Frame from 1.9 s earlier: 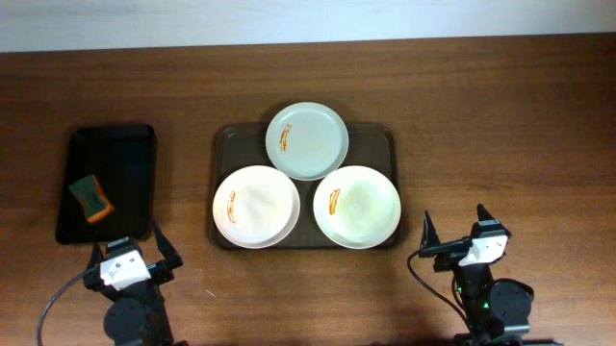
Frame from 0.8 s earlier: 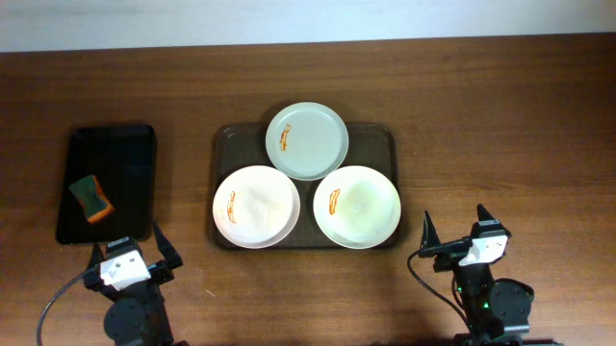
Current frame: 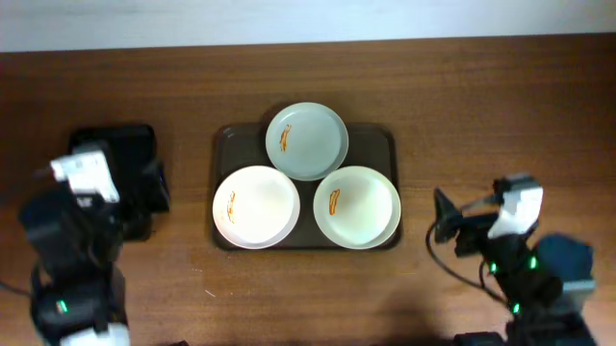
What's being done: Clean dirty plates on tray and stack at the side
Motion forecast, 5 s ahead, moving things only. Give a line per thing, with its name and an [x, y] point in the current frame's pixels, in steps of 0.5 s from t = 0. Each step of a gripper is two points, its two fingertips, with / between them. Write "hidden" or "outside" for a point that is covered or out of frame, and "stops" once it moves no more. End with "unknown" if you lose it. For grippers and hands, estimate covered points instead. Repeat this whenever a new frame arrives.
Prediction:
green and orange sponge: hidden [91, 199] [91, 199] [105, 189] [119, 178] [146, 156] [158, 145] [170, 135] [201, 159] [237, 192] [248, 202]
robot's left gripper: [101, 173]/[158, 165] [101, 149]/[150, 134] [83, 176]/[127, 165] [87, 206]/[112, 197] [103, 180]/[103, 180] [157, 148]/[157, 148] [173, 135]/[173, 135] [173, 133]/[173, 133] [220, 177]/[220, 177] [239, 194]/[239, 194] [240, 199]/[240, 199]
robot's right gripper: [438, 191]/[493, 183] [352, 163]/[385, 162] [282, 199]/[305, 195] [285, 196]/[309, 193] [286, 198]/[310, 194] [285, 214]/[299, 213] [289, 200]/[311, 197] [291, 203]/[304, 201] [295, 212]/[295, 212] stops

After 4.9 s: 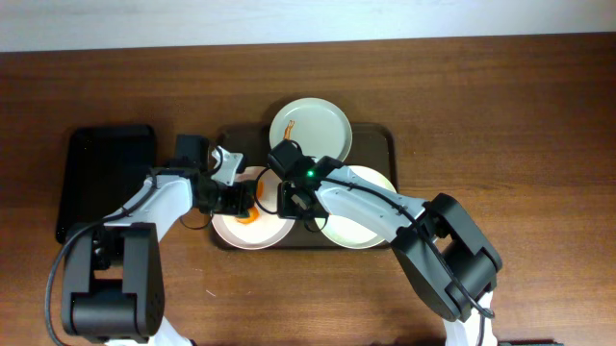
green and orange sponge: [249, 203] [243, 199] [244, 207] [250, 212] [212, 91] [205, 79] [199, 100] [189, 137] [197, 144] [204, 147] [211, 144]
pale pink plate: [254, 208] [253, 211] [253, 212] [253, 212] [261, 211] [277, 199] [287, 191] [303, 189] [390, 180] [442, 174] [443, 174]
cream plate: [357, 207] [355, 209] [354, 210] [354, 210] [354, 210] [354, 210] [354, 210] [354, 210] [354, 210] [346, 215] [324, 229]
pale blue plate: [311, 136] [308, 138] [307, 139] [307, 139] [307, 139] [307, 139] [307, 139] [307, 139] [307, 139] [307, 143] [308, 151]
large dark brown tray: [305, 186] [303, 189] [302, 189] [302, 189] [302, 189] [302, 189] [302, 189] [302, 189] [302, 189] [302, 194] [303, 206]
robot's left gripper: [252, 205]/[252, 205] [246, 214]/[246, 214] [233, 213]/[233, 213] [253, 214]/[253, 214] [210, 100]/[210, 100] outside [184, 111]/[184, 111] [186, 130]/[186, 130] [192, 144]/[192, 144] [203, 143]/[203, 143] [214, 143]/[214, 143]
robot's right gripper: [294, 210]/[295, 210] [294, 211]/[294, 211] [294, 212]/[294, 212] [294, 212]/[294, 212] [295, 212]/[295, 212] [324, 191]/[324, 191] [322, 171]/[323, 171] [351, 177]/[351, 177] [492, 172]/[493, 172] [455, 176]/[472, 184] [385, 232]/[389, 233]

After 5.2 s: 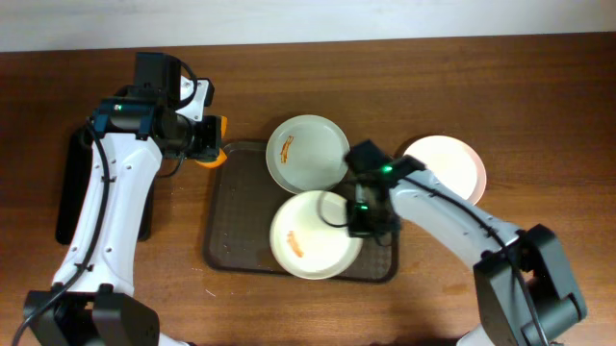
green and orange sponge: [214, 142] [215, 138] [226, 210] [255, 219] [258, 225] [244, 222] [225, 187] [207, 152] [214, 150] [223, 149] [222, 149]
cream plate: [316, 235] [262, 242] [253, 217] [255, 215] [256, 214] [264, 214] [297, 211] [329, 209] [409, 149] [468, 163] [446, 169]
robot's left gripper: [214, 143]/[214, 143] [215, 139]/[215, 139] [228, 210]/[228, 210] [251, 211]/[251, 211] [265, 214]/[265, 214] [261, 216]/[261, 216] [245, 191]/[245, 191] [208, 153]/[208, 153] [214, 151]/[214, 151] [224, 150]/[224, 150] [223, 150]/[223, 150]
robot's right gripper: [362, 233]/[362, 233] [299, 232]/[305, 232] [296, 219]/[296, 219] [296, 219]/[296, 219] [298, 218]/[298, 218] [298, 218]/[298, 218] [298, 220]/[299, 220] [378, 204]/[378, 204] [448, 160]/[448, 160] [515, 180]/[515, 180] [433, 185]/[447, 190]

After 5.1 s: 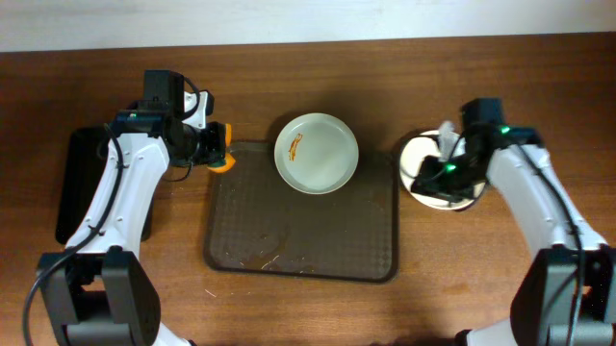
green and orange sponge: [222, 149] [222, 149] [222, 149] [222, 149] [241, 162] [257, 181] [264, 193] [266, 199] [268, 194] [270, 188] [271, 182]
pale blue plate: [317, 153] [311, 157] [302, 174] [298, 197] [290, 197] [286, 195] [284, 197] stops
robot's left gripper: [222, 150]/[222, 150] [222, 150]/[222, 150] [222, 150]/[222, 150] [222, 150]/[222, 150] [244, 162]/[244, 162] [258, 180]/[258, 180] [284, 201]/[284, 201] [264, 201]/[264, 201] [265, 202]/[265, 202] [270, 186]/[270, 186] [287, 192]/[287, 192]
robot's right gripper: [411, 191]/[425, 195] [389, 209]/[390, 209] [337, 159]/[356, 162] [335, 207]/[336, 208] [331, 196]/[332, 196] [326, 199]/[326, 199] stops

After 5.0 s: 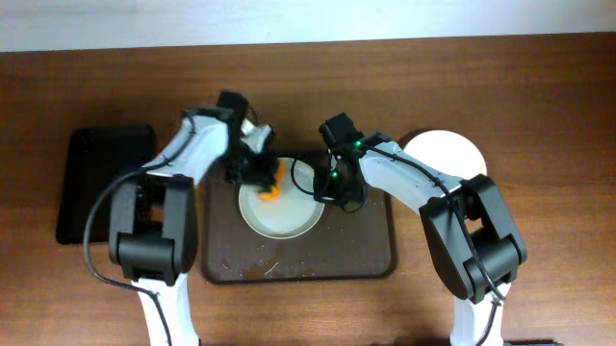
green and orange sponge: [271, 182] [242, 158] [215, 143] [191, 143] [167, 143] [142, 162] [126, 188] [122, 184] stops
pale blue plate: [282, 198] [310, 195] [343, 190] [382, 182] [420, 174] [444, 169] stops
robot's left gripper: [280, 188]/[280, 188] [229, 137]/[229, 137] [228, 140]/[228, 140] [228, 140]/[228, 140] [227, 139]/[227, 139] [113, 161]/[113, 161] [84, 176]/[128, 155] [97, 123]/[152, 107] stops
robot's right gripper: [322, 200]/[322, 200] [318, 207]/[318, 207] [384, 182]/[384, 182] [431, 167]/[431, 167] [466, 187]/[479, 193] [369, 163]/[401, 161] [366, 166]/[399, 163] [462, 178]/[526, 180] [472, 183]/[539, 177] [419, 216]/[468, 204] [419, 216]/[468, 204]

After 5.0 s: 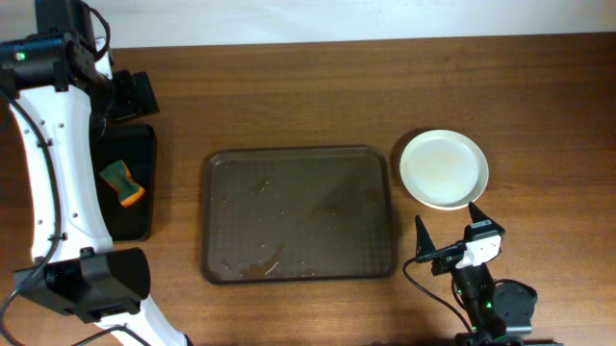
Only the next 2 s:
robot's left gripper: [97, 123]/[152, 107] [126, 180]/[184, 174] [153, 219]/[207, 222] stops

